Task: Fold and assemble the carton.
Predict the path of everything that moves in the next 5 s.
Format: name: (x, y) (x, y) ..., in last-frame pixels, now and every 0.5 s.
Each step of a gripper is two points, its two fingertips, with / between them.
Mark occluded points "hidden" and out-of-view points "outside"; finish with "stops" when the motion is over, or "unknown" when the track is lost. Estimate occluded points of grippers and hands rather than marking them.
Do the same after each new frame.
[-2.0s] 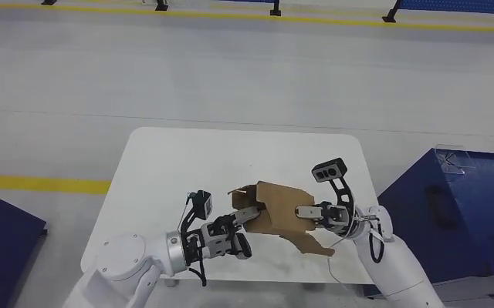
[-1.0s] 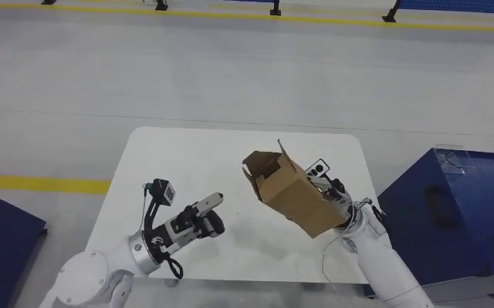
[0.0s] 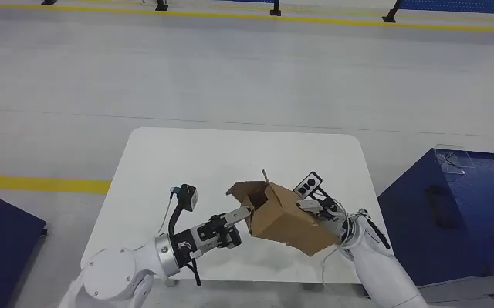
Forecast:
brown cardboard carton: (284, 216) (282, 223) (280, 216) (277, 213) (274, 221) (275, 225) (278, 221) (287, 212) (300, 214) (294, 231) (293, 235)
robot's left gripper: (241, 230)/(248, 208) (242, 233)/(251, 210) (230, 222)/(238, 197) (232, 227)/(243, 210) (234, 231)/(253, 214) (238, 231)/(257, 213) (238, 232)/(257, 214) (227, 214)/(232, 196) (198, 199)/(211, 186) (225, 214)/(241, 212) (230, 220)/(245, 217)
robot's right gripper: (297, 204)/(296, 204) (293, 212)/(293, 212) (294, 208)/(294, 209) (283, 217)/(282, 217) (283, 223)/(282, 223) (283, 225)/(282, 225) (285, 227)/(284, 227) (302, 198)/(301, 198) (303, 195)/(303, 196) (298, 211)/(298, 211) (296, 217)/(295, 218)

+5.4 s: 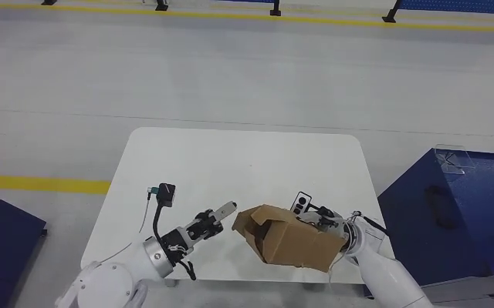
brown cardboard carton: (292, 238) (294, 239) (293, 245) (293, 252) (292, 250) (287, 241) (279, 228) (271, 215) (264, 210) (258, 209) (258, 209)
robot's left gripper: (221, 216)/(234, 204) (237, 232)/(250, 225) (243, 242)/(262, 236) (250, 248)/(274, 242) (214, 218)/(226, 206) (208, 215)/(211, 205) stops
robot's right gripper: (297, 218)/(297, 219) (296, 219)/(295, 219) (293, 225)/(292, 226) (290, 233)/(290, 233) (291, 229)/(291, 230) (292, 195)/(292, 196) (297, 206)/(297, 207) (287, 214)/(287, 214) (282, 211)/(267, 207) (305, 160)/(304, 160) (309, 179)/(309, 179)

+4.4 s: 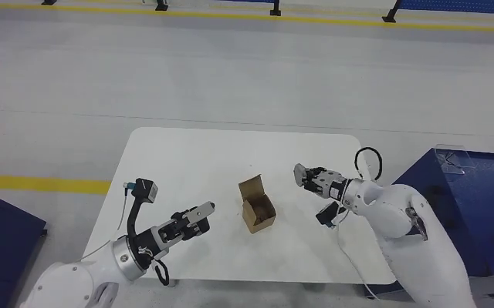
robot's left gripper: (208, 215)/(211, 205) (208, 215)/(211, 205) (208, 215)/(211, 205) (219, 218)/(255, 209) (214, 215)/(255, 204) (216, 214)/(255, 198) (212, 223)/(250, 207) (216, 223)/(253, 208) (219, 225)/(255, 209) (211, 218)/(245, 198) (202, 194)/(235, 174)
robot's right gripper: (294, 170)/(293, 171) (308, 169)/(308, 170) (326, 157)/(305, 188) (322, 170)/(339, 195) (324, 166)/(349, 187) (283, 187)/(315, 196) (266, 196)/(298, 202) (260, 201)/(293, 205) (257, 204)/(291, 206) (260, 193)/(293, 197) (275, 233)/(308, 232)

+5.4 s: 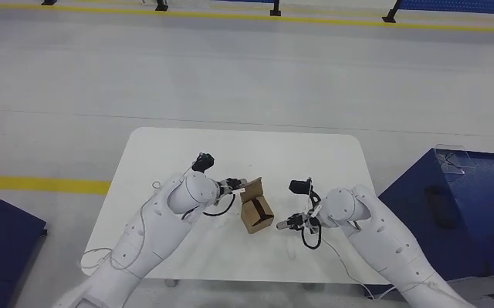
brown cardboard carton: (256, 210) (259, 219) (260, 225) (260, 226) (260, 225) (259, 225) (257, 225) (255, 224) (252, 223) stops
robot's left gripper: (215, 198)/(248, 180) (223, 213)/(257, 196) (227, 226)/(263, 211) (231, 229)/(267, 214) (233, 230)/(268, 214) (235, 232)/(271, 217) (233, 234)/(269, 220) (232, 230)/(267, 213) (228, 236)/(262, 217) stops
robot's right gripper: (276, 226)/(310, 226) (277, 220)/(311, 221) (276, 217)/(311, 217) (280, 210)/(309, 212) (276, 219)/(306, 216) (271, 221)/(302, 216) (271, 219)/(302, 216) (269, 222)/(300, 217) (264, 223)/(296, 217) (261, 221)/(293, 216) (259, 222)/(290, 216)

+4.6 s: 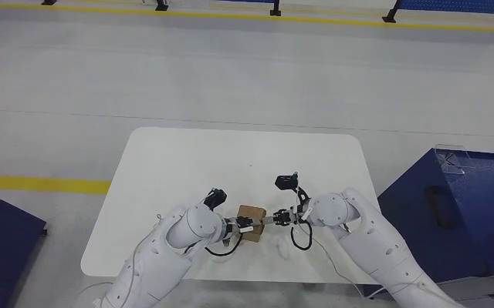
brown cardboard carton: (250, 223) (249, 222) (245, 220) (243, 219) (241, 218) stops
robot's left gripper: (227, 238)/(262, 220) (227, 233)/(260, 214) (224, 237)/(257, 216) (214, 228)/(244, 203) (217, 234)/(249, 211) (218, 235)/(250, 212) (218, 210)/(251, 193) (220, 206)/(251, 195) (220, 198)/(243, 226) (217, 193)/(241, 224) (225, 193)/(240, 232)
robot's right gripper: (261, 221)/(293, 216) (259, 222)/(290, 216) (256, 218)/(286, 213) (254, 212)/(284, 208) (252, 212)/(282, 208) (251, 207)/(280, 205) (252, 205)/(281, 204) (251, 204)/(281, 206) (246, 215)/(281, 219) (247, 204)/(282, 212) (246, 201)/(281, 209)

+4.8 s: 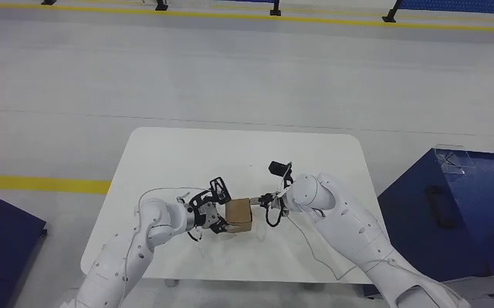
brown cardboard carton: (239, 216) (237, 215) (236, 214) (235, 214) (237, 215) (241, 219) (245, 227) (237, 222) stops
robot's left gripper: (223, 193)/(240, 231) (222, 193)/(236, 232) (224, 195)/(238, 234) (225, 196)/(238, 233) (228, 199)/(239, 229) (233, 206)/(241, 228) (235, 228)/(244, 227) (209, 197)/(230, 197) (234, 198)/(244, 225) (255, 211)/(255, 212) (254, 217)/(254, 217)
robot's right gripper: (249, 201)/(284, 209) (243, 199)/(277, 206) (240, 200)/(275, 206) (242, 199)/(276, 206) (242, 201)/(276, 209) (259, 180)/(288, 195) (264, 185)/(290, 202) (261, 187)/(286, 204) (260, 187)/(286, 204) (266, 179)/(289, 198) (266, 179)/(289, 198)

